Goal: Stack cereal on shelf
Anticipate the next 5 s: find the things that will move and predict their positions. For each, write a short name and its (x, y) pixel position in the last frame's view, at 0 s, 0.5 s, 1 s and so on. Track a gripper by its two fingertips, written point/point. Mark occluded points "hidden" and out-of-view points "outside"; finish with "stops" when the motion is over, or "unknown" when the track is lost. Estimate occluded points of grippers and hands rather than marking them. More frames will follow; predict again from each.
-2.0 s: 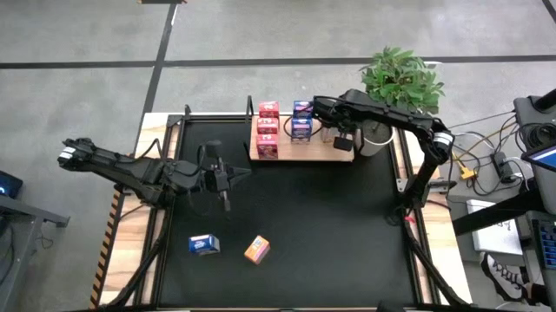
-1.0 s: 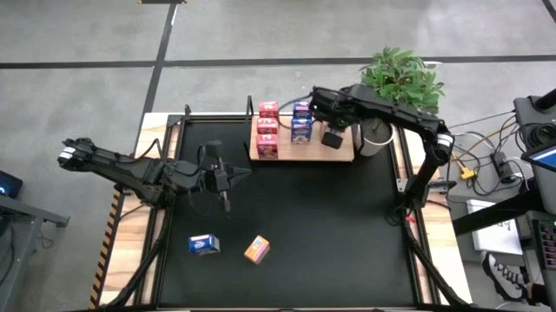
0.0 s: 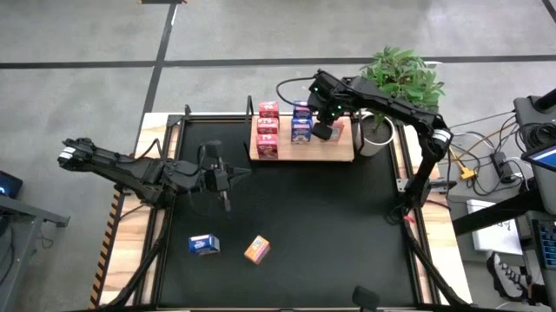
orange cereal box: (257, 250) (257, 250) (257, 250) (257, 250) (257, 250) (257, 250) (257, 250) (257, 250) (257, 249) (257, 248) (280, 216)
left gripper: (252, 172)/(252, 171) (252, 172)/(252, 171) (252, 172)/(252, 171) (251, 177)/(251, 175) (245, 200)/(247, 193) (244, 236)/(254, 219) (246, 256)/(261, 234) (247, 259)/(263, 238) (248, 258)/(263, 239) (249, 257)/(262, 240) (274, 224)/(283, 208)
right gripper: (328, 124)/(335, 111) (327, 129)/(334, 117) (327, 134)/(332, 123) (326, 143)/(330, 133) (323, 166)/(324, 161) (322, 175)/(322, 173) (323, 176)/(323, 174) (323, 177)/(323, 175) (324, 177)/(324, 176) (324, 178)/(324, 177) (332, 185)/(332, 183)

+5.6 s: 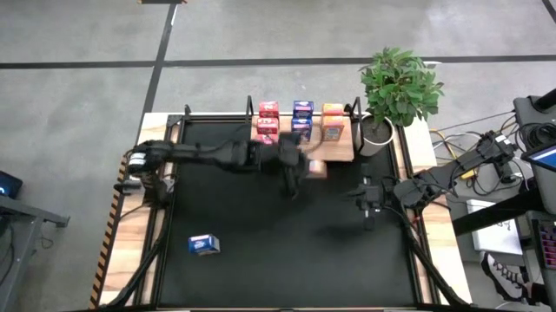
orange cereal box: (314, 169) (325, 145) (328, 143) (324, 143) stops
left gripper: (312, 174)/(313, 160) (324, 152)/(321, 137) (327, 150)/(323, 136) (325, 150)/(321, 136) (324, 151)/(319, 136) (322, 154)/(318, 136) (322, 155)/(318, 134) (319, 157)/(315, 135) (308, 162)/(305, 145) (293, 165)/(292, 155) (274, 165)/(274, 162)
right gripper: (343, 195)/(343, 193) (341, 197)/(341, 195) (342, 196)/(342, 194) (343, 195)/(343, 194) (343, 195)/(343, 193) (343, 195)/(343, 193) (343, 195)/(343, 193) (342, 194)/(342, 192) (338, 187)/(338, 185) (334, 176)/(334, 173) (328, 158)/(328, 153)

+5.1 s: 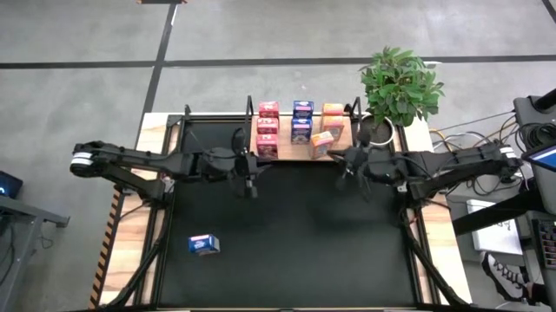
right gripper: (328, 155)/(328, 151) (323, 151)/(324, 139) (322, 151)/(323, 136) (321, 151)/(322, 134) (322, 150)/(323, 135) (324, 149)/(324, 135) (327, 149)/(327, 135) (331, 149)/(331, 135) (331, 148)/(331, 134) stops

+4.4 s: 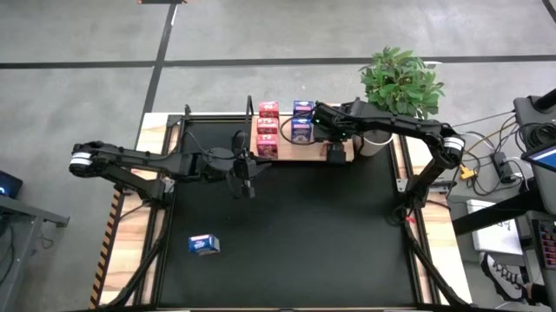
left gripper: (272, 165)/(272, 163) (272, 165)/(272, 163) (272, 165)/(272, 163) (272, 165)/(272, 163) (271, 166)/(271, 164) (271, 166)/(271, 164) (271, 167)/(271, 165) (268, 173)/(268, 171) (254, 197)/(256, 192) (219, 223)/(224, 211) (203, 244)/(213, 224)
right gripper: (331, 148)/(331, 134) (330, 145)/(331, 130) (328, 143)/(330, 129) (329, 148)/(331, 137) (332, 149)/(334, 142) (328, 151)/(331, 143) (326, 152)/(328, 145) (318, 164)/(318, 159) (313, 179)/(313, 175) (311, 175)/(311, 173) (309, 175)/(309, 173)

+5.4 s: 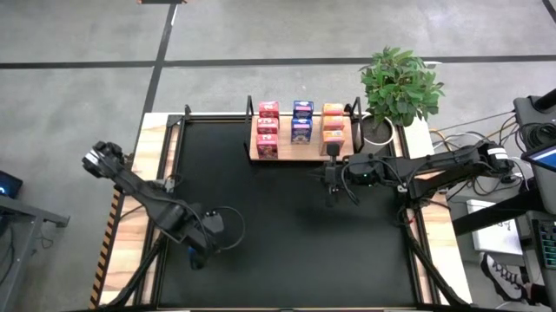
blue cereal box: (204, 244) hidden hidden (269, 211) (285, 185) (301, 159) (303, 151) (302, 148) (300, 146) (295, 146) (296, 144)
left gripper: (202, 250)/(211, 229) (203, 251)/(208, 236) (210, 250)/(215, 236) (262, 216)/(267, 202) (280, 190)/(283, 176) (297, 164)/(300, 151) (300, 156)/(302, 143) (299, 154)/(302, 141) (298, 152)/(301, 139) stops
right gripper: (308, 175)/(308, 173) (308, 175)/(308, 173) (314, 175)/(314, 173) (328, 176)/(328, 174) stops

